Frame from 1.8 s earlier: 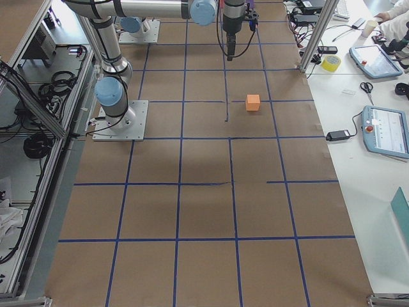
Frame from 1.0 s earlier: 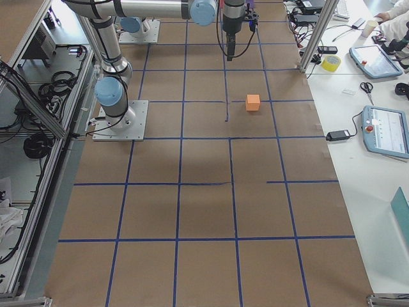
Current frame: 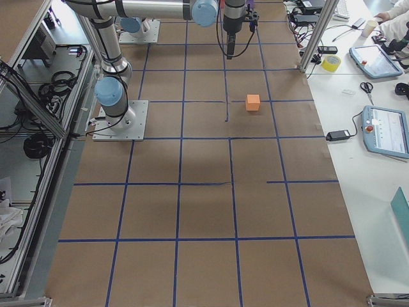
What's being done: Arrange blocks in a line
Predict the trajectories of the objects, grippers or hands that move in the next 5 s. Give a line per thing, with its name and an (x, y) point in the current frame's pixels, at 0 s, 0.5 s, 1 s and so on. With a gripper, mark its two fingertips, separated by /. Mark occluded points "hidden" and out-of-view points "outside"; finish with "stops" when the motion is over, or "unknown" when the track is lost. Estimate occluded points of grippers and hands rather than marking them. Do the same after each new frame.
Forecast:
orange block: (253, 102) (253, 102) (253, 102) (253, 102) (254, 100) (256, 88) (251, 79) (244, 71) (237, 63) stops
robot's left gripper: outside outside outside outside outside outside outside outside outside outside/(232, 6) (234, 9)/(235, 17)
robot's right gripper: (230, 45)/(229, 59) (248, 61)/(248, 74) (260, 87)/(260, 100) (257, 95)/(257, 108) (255, 99)/(255, 107) (258, 86)/(258, 93) (253, 63)/(253, 70) (242, 58)/(242, 64) (238, 59)/(238, 65) (239, 59)/(239, 66) (244, 47)/(244, 58)

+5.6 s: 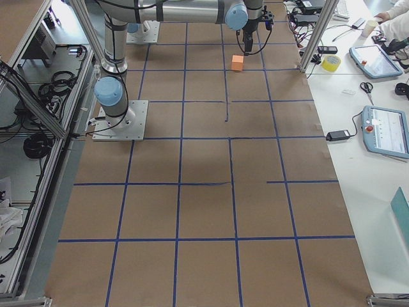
orange block: (237, 63) (237, 63) (237, 63) (240, 58) (245, 49) hidden hidden hidden hidden hidden hidden
robot's left gripper: (240, 26)/(240, 34) (241, 46)/(240, 55) (239, 57)/(238, 66) (241, 58)/(240, 67) (247, 50)/(247, 55) (252, 22)/(254, 27) (249, 3)/(250, 7) outside outside outside/(240, 3) (240, 1)/(240, 5)
robot's right gripper: (245, 42)/(246, 55) (233, 43)/(235, 56) (230, 41)/(232, 54) (230, 39)/(232, 52) (230, 39)/(232, 51) (227, 36)/(229, 49) (227, 34)/(229, 48) (228, 35)/(231, 48) (229, 38)/(233, 50) stops

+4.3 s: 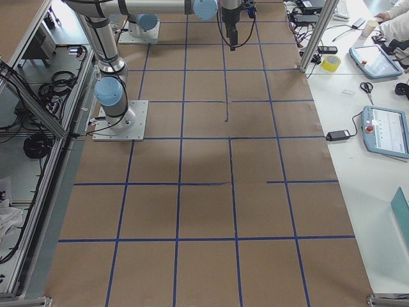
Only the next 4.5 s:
robot's left gripper: outside/(240, 2) (239, 0)/(240, 4) (240, 1)/(240, 5) (239, 2)/(239, 6) outside/(240, 6) outside/(240, 4) outside/(242, 1) outside outside outside
robot's right gripper: (229, 38)/(233, 50) (230, 38)/(233, 51) (230, 38)/(233, 51) (229, 39)/(232, 51) (228, 40)/(231, 52) (228, 40)/(231, 52) (222, 40)/(225, 53) (218, 40)/(220, 52) (215, 33)/(218, 46) (214, 31)/(217, 44)

